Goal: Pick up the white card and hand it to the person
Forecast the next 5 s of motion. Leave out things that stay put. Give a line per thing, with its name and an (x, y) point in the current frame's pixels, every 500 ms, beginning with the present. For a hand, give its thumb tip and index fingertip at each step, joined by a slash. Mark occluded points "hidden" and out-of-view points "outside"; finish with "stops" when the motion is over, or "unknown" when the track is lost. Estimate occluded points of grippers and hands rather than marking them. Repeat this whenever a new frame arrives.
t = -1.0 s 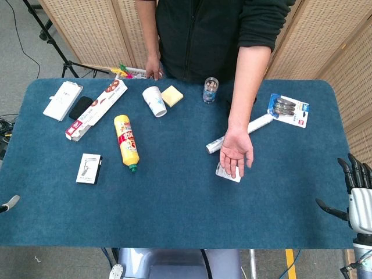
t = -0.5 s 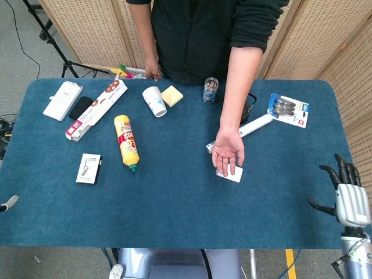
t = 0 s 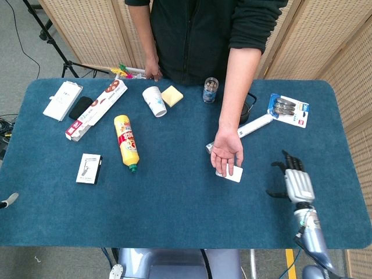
white card: (229, 172) (229, 172) (229, 172) (229, 172) (230, 175) (247, 177) (298, 173) (274, 155) (222, 159) (213, 158) (210, 158)
right robot hand: (267, 191)/(271, 164) (243, 184)/(248, 159) (234, 185)/(238, 161) (230, 183)/(236, 164) (231, 185)/(237, 167) (248, 187)/(255, 169) (299, 185)/(306, 166) (275, 168)/(282, 148) (226, 173)/(229, 150) (227, 173)/(230, 135) (249, 172)/(257, 128)

